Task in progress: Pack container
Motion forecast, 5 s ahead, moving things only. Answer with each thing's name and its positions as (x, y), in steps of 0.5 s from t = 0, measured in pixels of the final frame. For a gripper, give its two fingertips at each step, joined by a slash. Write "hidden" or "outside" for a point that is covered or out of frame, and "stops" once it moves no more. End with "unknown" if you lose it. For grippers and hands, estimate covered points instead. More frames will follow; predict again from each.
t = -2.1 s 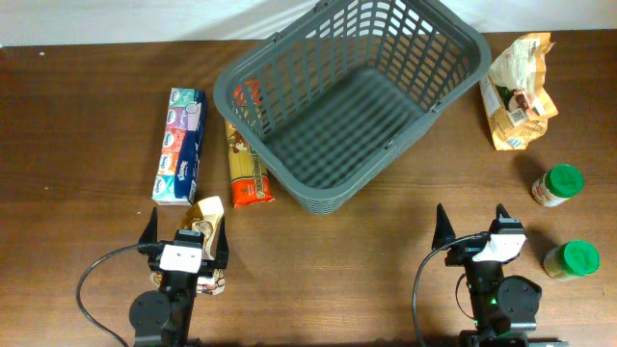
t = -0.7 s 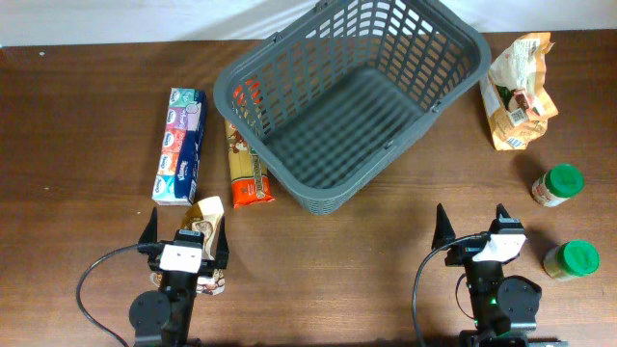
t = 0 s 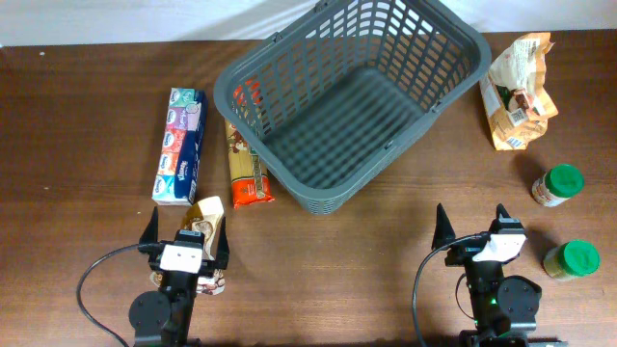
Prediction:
grey plastic basket: (352, 100) (352, 100) (352, 100) (352, 100) (352, 100) (352, 100) (352, 100) (351, 98) (358, 91) (372, 86) (376, 85)
robot's left gripper: (169, 210)/(222, 219) (171, 202)/(227, 218) (142, 137)/(206, 155) (130, 92)/(200, 117) (175, 106)/(198, 108) (290, 160)/(290, 160) (358, 229)/(358, 229) (356, 215)/(356, 215) (331, 191)/(331, 191) (300, 164)/(300, 164) (287, 156)/(287, 156)
robot's right gripper: (443, 208)/(493, 207) (427, 216)/(474, 207) (454, 198)/(512, 187) (459, 152)/(517, 140) (467, 96)/(514, 98) (484, 71)/(484, 71) (464, 52)/(464, 52) (448, 76)/(448, 76) (446, 102)/(446, 102) (441, 121)/(441, 121) (425, 111)/(425, 111)

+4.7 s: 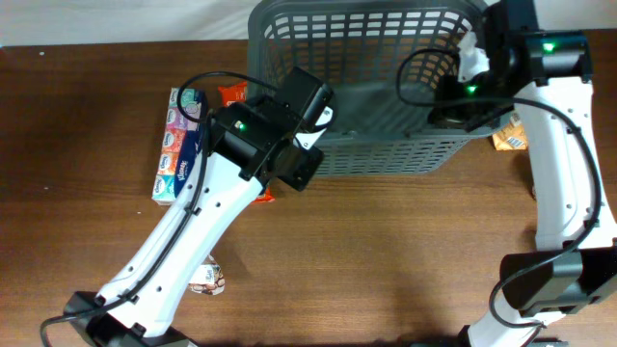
orange and cream pouch: (518, 92) (520, 92) (523, 92) (523, 92) (522, 92) (522, 94) (523, 99) (551, 5) (455, 43) (432, 89) (420, 100)
robot's left gripper: (296, 158)/(296, 158) (278, 157)/(283, 160) (144, 115)/(216, 126) (94, 107)/(166, 105) (110, 107)/(178, 107) (142, 121)/(203, 124) (143, 128)/(203, 131) stops
robot's right gripper: (429, 122)/(430, 122) (432, 96)/(432, 96) (554, 58)/(559, 59) (562, 42)/outside (516, 89)/(563, 94) (511, 113)/(520, 114) (518, 114)/(521, 115) outside (462, 39)/(466, 40) (430, 100)/(432, 101) (404, 110)/(438, 118)

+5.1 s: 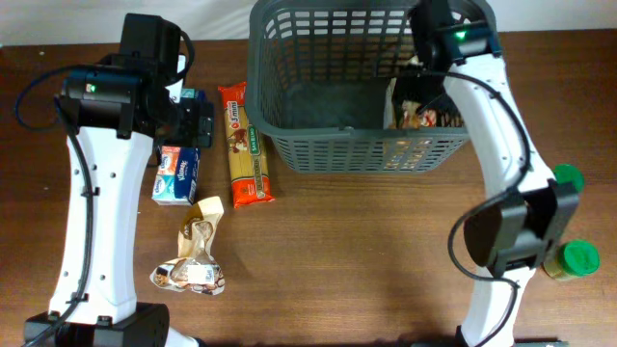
green-lidded jar with red and white label: (557, 185) (557, 185) (557, 185) (557, 185) (557, 185) (557, 185) (559, 187) (560, 191) (524, 155) (463, 93) (401, 31)
robot's right gripper: (404, 100)/(442, 108) (571, 20)/outside (566, 116)/(612, 145) (541, 163)/(582, 192) (546, 157)/(583, 187) (534, 172)/(567, 203) (544, 177)/(574, 206) (553, 183)/(568, 198) (549, 184)/(564, 199) (564, 47)/(590, 60) (395, 25)/(420, 27)

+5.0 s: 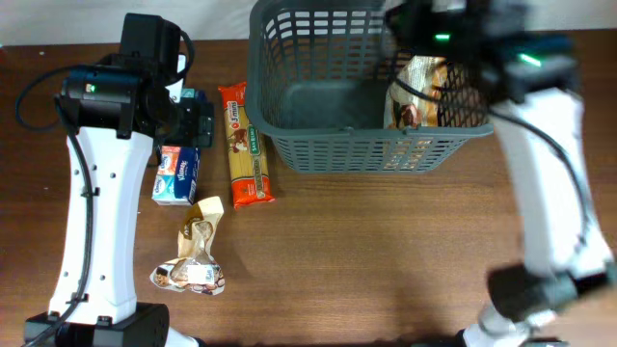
green-lidded jar with red and white label: (401, 31) (374, 77) (367, 84) (364, 91) stops
robot's right gripper: (395, 25)/(420, 27) (367, 79)/(387, 83) (361, 85)/(381, 88) (362, 85)/(393, 91) (545, 32)/(605, 52) (584, 141)/outside (513, 187)/(550, 217) (560, 215)/(597, 257) (568, 245)/(592, 291) (567, 237)/(588, 282) (560, 240)/(581, 282)

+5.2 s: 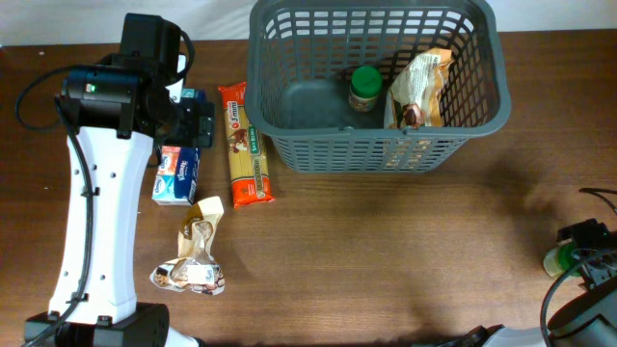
green-lidded jar with pale contents: (571, 260) (572, 262) (567, 236) (561, 130) (446, 27) (411, 66) (376, 104) (372, 119) (371, 122) stops
robot's right gripper: (562, 243)/(581, 280) (569, 250)/(580, 274) (563, 238)/(571, 259) (566, 101)/(586, 115) (407, 35)/(428, 34) (368, 68)/(389, 68) (368, 101)/(388, 101) (363, 118)/(383, 118) (359, 114)/(388, 113) (436, 27)/(487, 32) outside

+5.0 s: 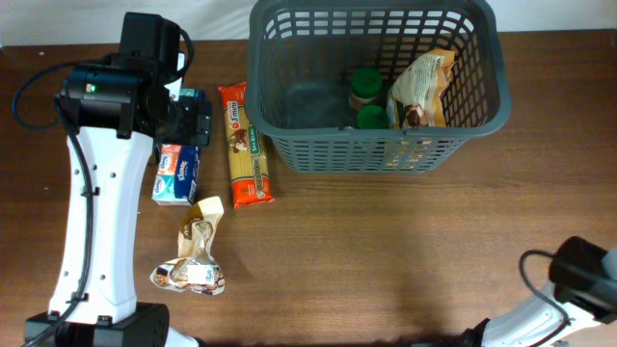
orange spaghetti packet: (246, 145) (246, 145) (245, 143) (245, 142) (234, 115) (232, 20) (369, 21) (358, 58) (353, 81) (350, 100) (350, 100)
robot's left gripper: (140, 123)/(201, 127) (154, 94)/(212, 96) (203, 132)/(246, 130) (238, 154)/(265, 152) (244, 132)/(245, 132) outside (342, 31)/(342, 31) (338, 48)/(337, 60) outside/(301, 12) (60, 63)/(116, 53) (137, 123)/(179, 120)
robot's right gripper: outside outside (613, 117)/outside stops

